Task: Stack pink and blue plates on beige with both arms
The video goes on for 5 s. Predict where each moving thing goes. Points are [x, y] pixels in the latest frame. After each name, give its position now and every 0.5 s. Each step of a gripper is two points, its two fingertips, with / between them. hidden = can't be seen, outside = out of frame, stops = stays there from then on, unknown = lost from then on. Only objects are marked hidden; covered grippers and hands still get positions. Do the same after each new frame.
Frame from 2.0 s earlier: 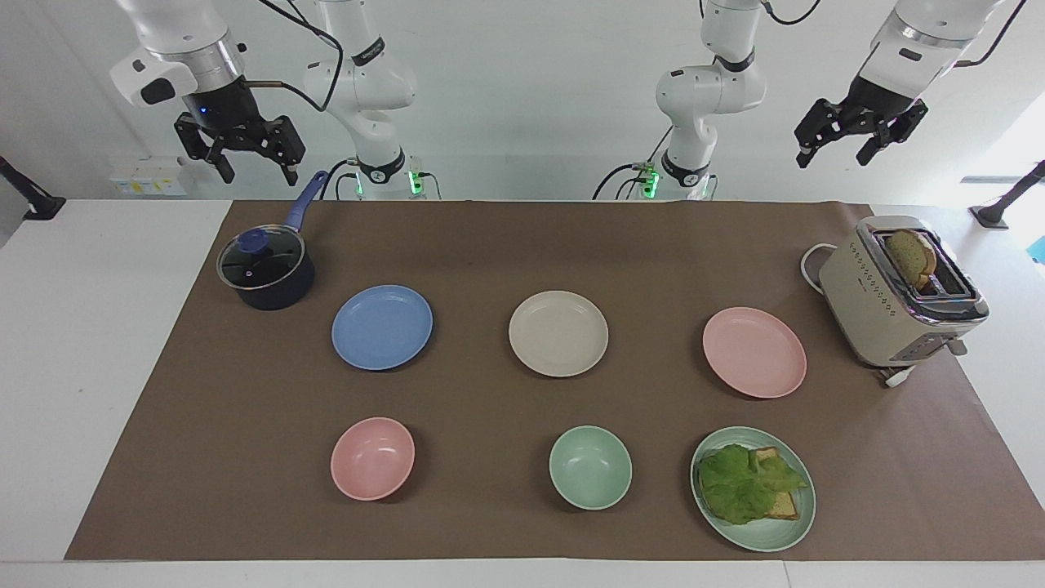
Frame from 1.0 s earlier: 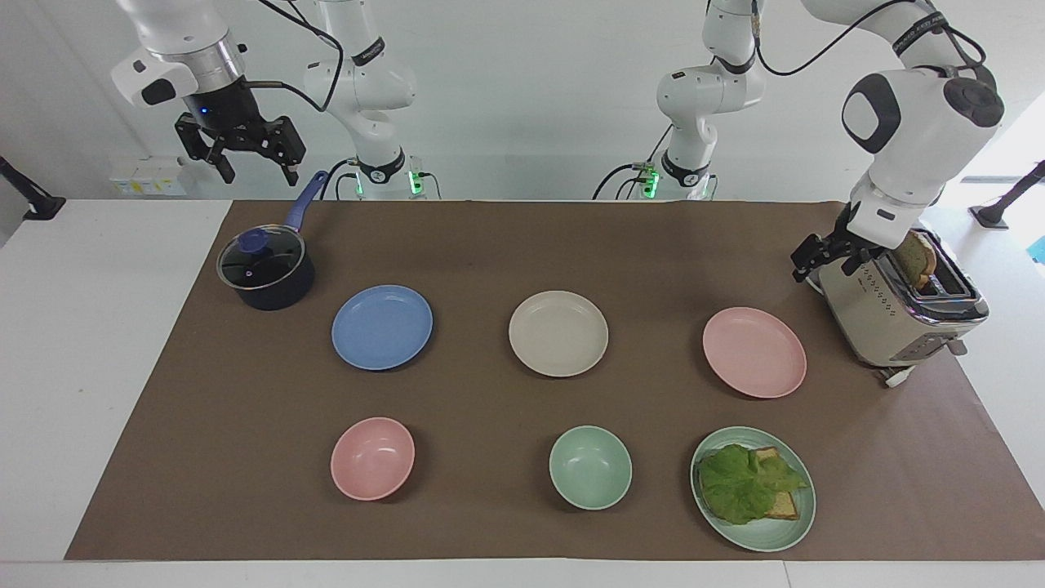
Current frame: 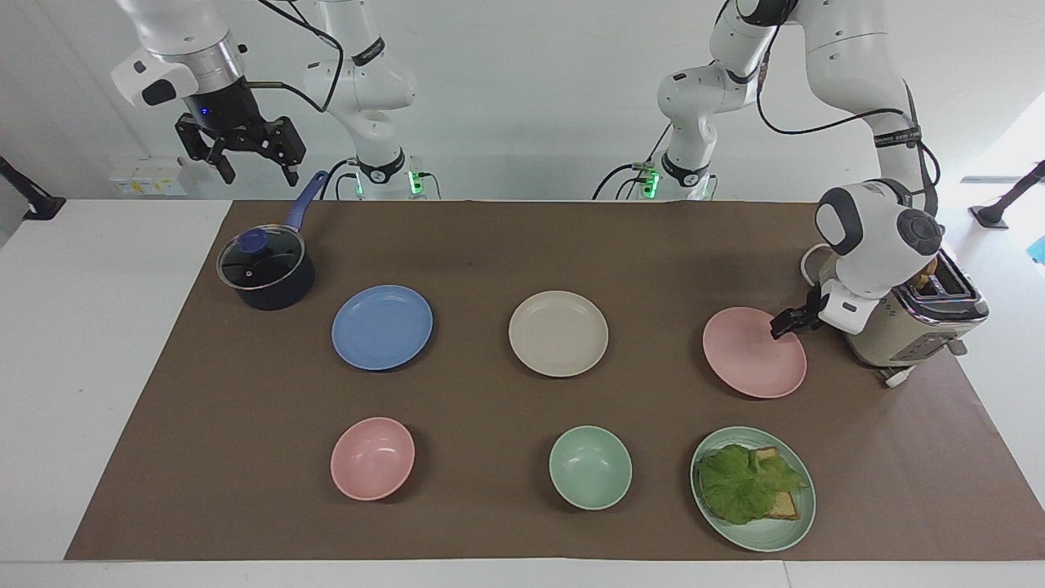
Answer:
pink plate: [754, 351] [754, 351] [744, 338] [706, 324] [609, 315] [558, 321] [558, 328] stops
robot's left gripper: [776, 336]/[809, 327] [785, 333]/[790, 332] [780, 315]/[782, 315] [709, 309]/[711, 309] [622, 303]/[625, 303] [602, 310]/[604, 310] [593, 311]/[617, 308] [643, 320]/[686, 317] [749, 318]/[795, 317] [789, 268]/[845, 267] [818, 231]/[875, 228]
robot's right gripper: [233, 179]/[292, 182] [233, 179]/[292, 182] [233, 179]/[292, 182] [233, 179]/[292, 182] [233, 179]/[292, 182] [233, 179]/[292, 182] [233, 179]/[292, 182] [233, 180]/[292, 183] [233, 185]/[292, 188] [252, 238]/[307, 236] [279, 292]/[329, 286]

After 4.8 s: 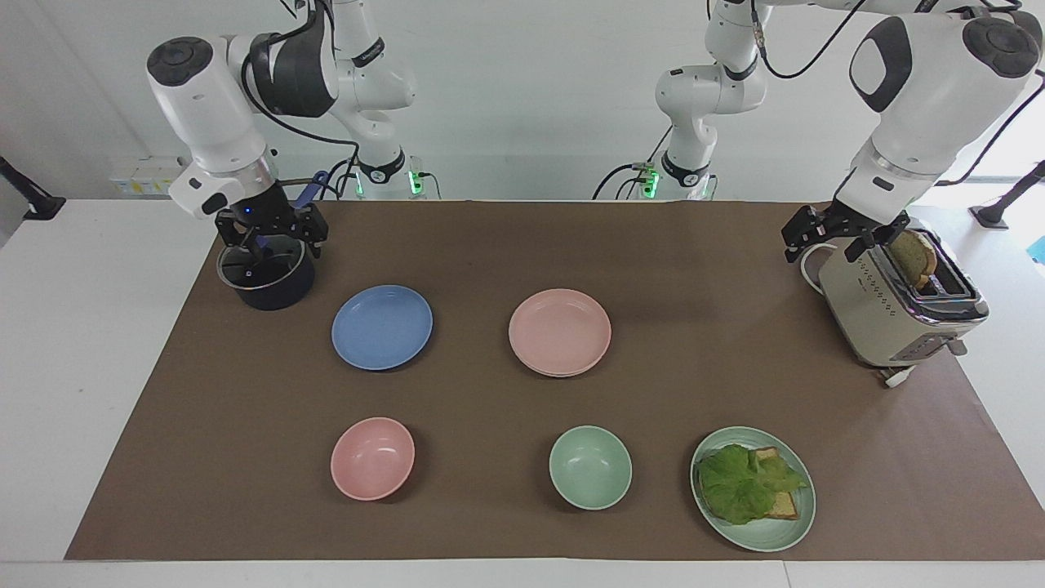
blue plate: [382, 327] [382, 327] [382, 327] [382, 327] [384, 322] [385, 320] [390, 292] [435, 277] [497, 281] [541, 291] [557, 303]
robot's left gripper: [800, 249]/[856, 247] [818, 229]/[875, 226] stops
robot's right gripper: [266, 266]/[319, 263] [290, 308]/[338, 303] [309, 320]/[352, 314] [319, 325]/[356, 319] [337, 325]/[343, 324] [333, 314]/[336, 314] [340, 276]/[342, 275] [404, 269]/[407, 269] [470, 279]/[472, 279] [487, 280]/[489, 280] [505, 295]/[507, 295]

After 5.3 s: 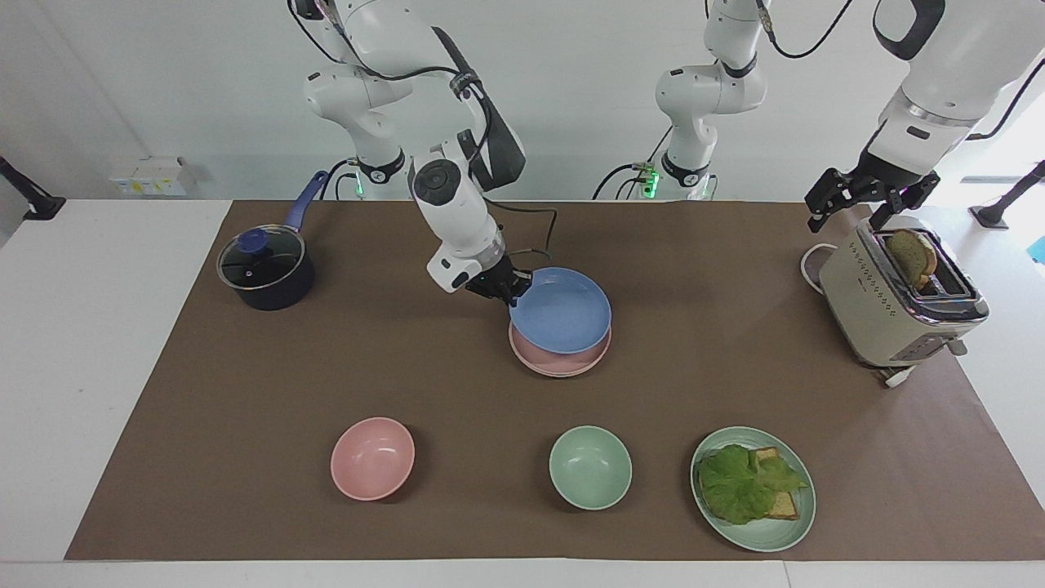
robot's right gripper: [509, 302]/[511, 302] [511, 308]/[513, 308] [510, 317]/[514, 317] [484, 323]/[522, 321] [396, 323]/[445, 323] [340, 292]/[393, 294] [265, 267]/[318, 270] [230, 226]/[287, 230] [220, 178]/[281, 182] [234, 183]/[293, 187] [231, 180]/[291, 181]

